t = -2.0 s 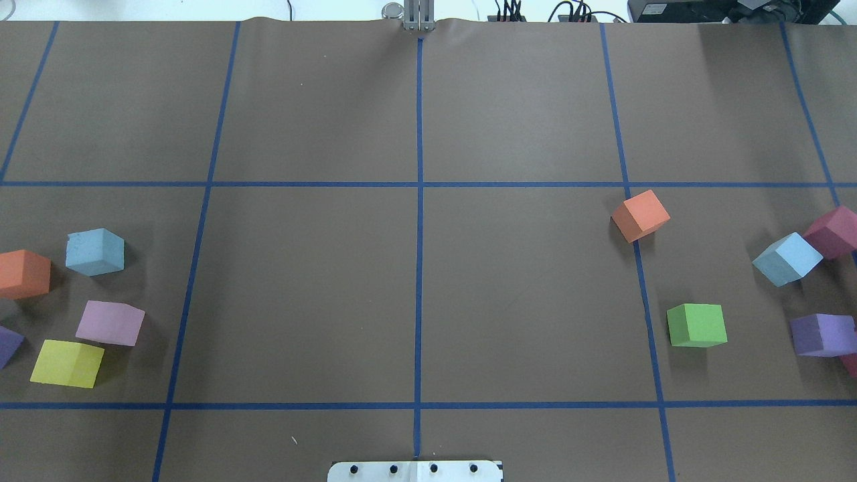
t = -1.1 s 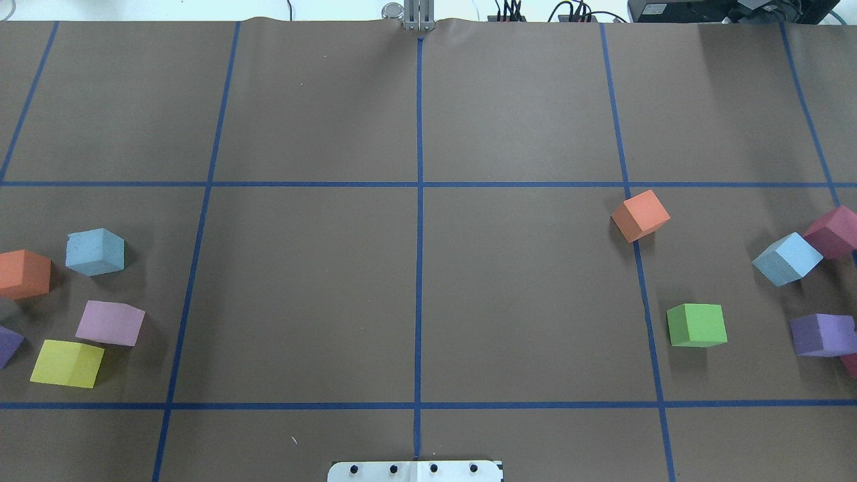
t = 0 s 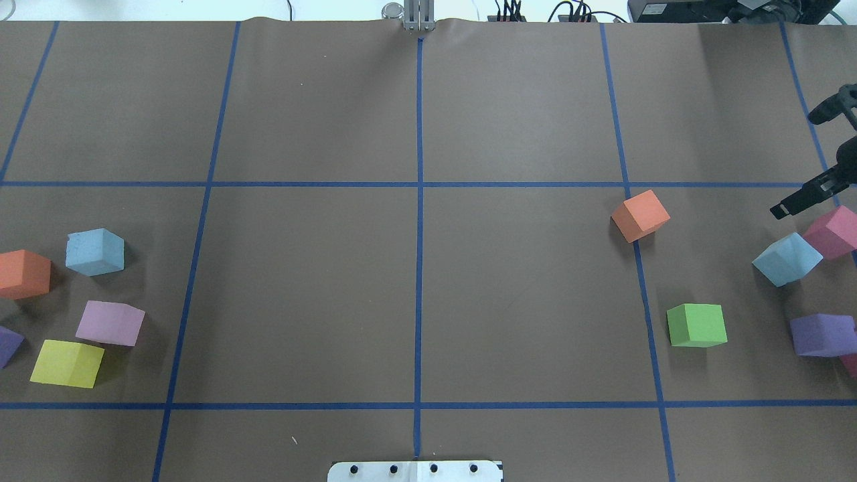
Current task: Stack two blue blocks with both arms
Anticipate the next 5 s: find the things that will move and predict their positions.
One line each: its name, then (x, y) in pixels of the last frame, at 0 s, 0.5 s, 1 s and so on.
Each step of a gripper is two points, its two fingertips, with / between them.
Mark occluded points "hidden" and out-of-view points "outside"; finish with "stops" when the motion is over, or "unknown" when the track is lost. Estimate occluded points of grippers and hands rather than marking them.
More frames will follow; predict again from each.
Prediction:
light blue block: (787, 258) (787, 258) (787, 258) (787, 258) (785, 261) (776, 247) (737, 206) (627, 187) (520, 221) (468, 239) (448, 244)
robot's left gripper: outside outside outside outside outside outside outside outside outside/(51, 197) (56, 209)/(106, 203) (52, 221)/(104, 215)
robot's right gripper: (774, 224)/(807, 201) (772, 254)/(803, 227) (768, 269)/(797, 242) (763, 275)/(789, 250) (763, 272)/(781, 256) (754, 260)/(771, 244) (710, 198)/(734, 185) (596, 186)/(627, 177) (499, 225)/(532, 219) (438, 240)/(471, 237) (424, 244)/(456, 243)

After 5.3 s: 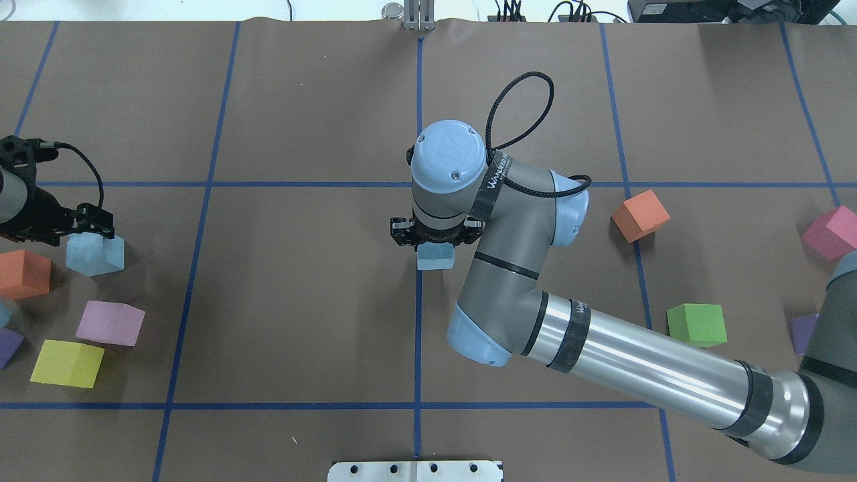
light blue block: (95, 252) (95, 252) (95, 252) (95, 252) (114, 250) (200, 219) (289, 202) (363, 211) (402, 221) (420, 229) (426, 235)
robot's left gripper: (59, 238)/(111, 232) (74, 253)/(125, 247) (77, 254)/(123, 249) (86, 253)/(119, 250) (104, 252)/(136, 248) (197, 203)/(234, 197) (298, 207)/(335, 200) (357, 212)/(394, 206) (389, 222)/(423, 217) (403, 227)/(436, 224) (409, 236)/(441, 234)
robot's right gripper: (419, 247)/(450, 246) (420, 249)/(450, 248) (414, 248)/(451, 247) (402, 245)/(452, 243) (412, 204)/(464, 205) (558, 139)/(608, 140) (739, 104)/(785, 96) (839, 99)/outside outside outside outside

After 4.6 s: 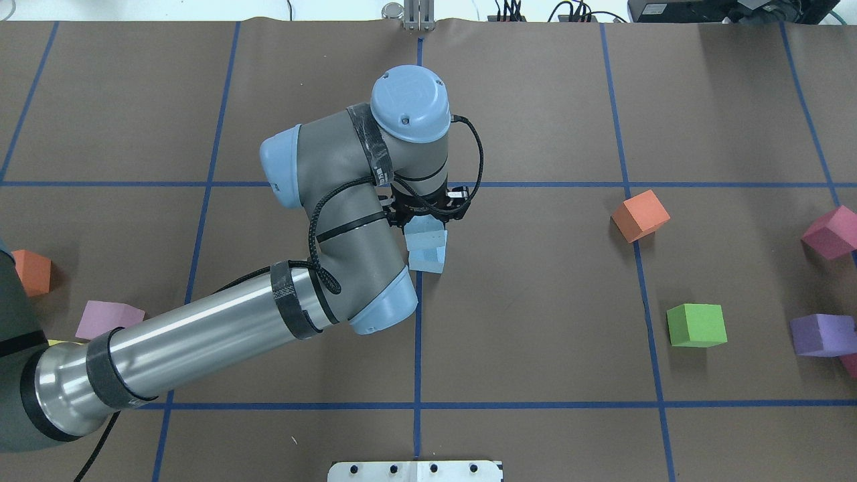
robot's left gripper: (406, 229)/(439, 226) (409, 238)/(442, 236) (410, 243)/(446, 241) (400, 225)/(451, 224) (309, 151)/(366, 152) (130, 100)/(187, 111) outside outside outside outside outside

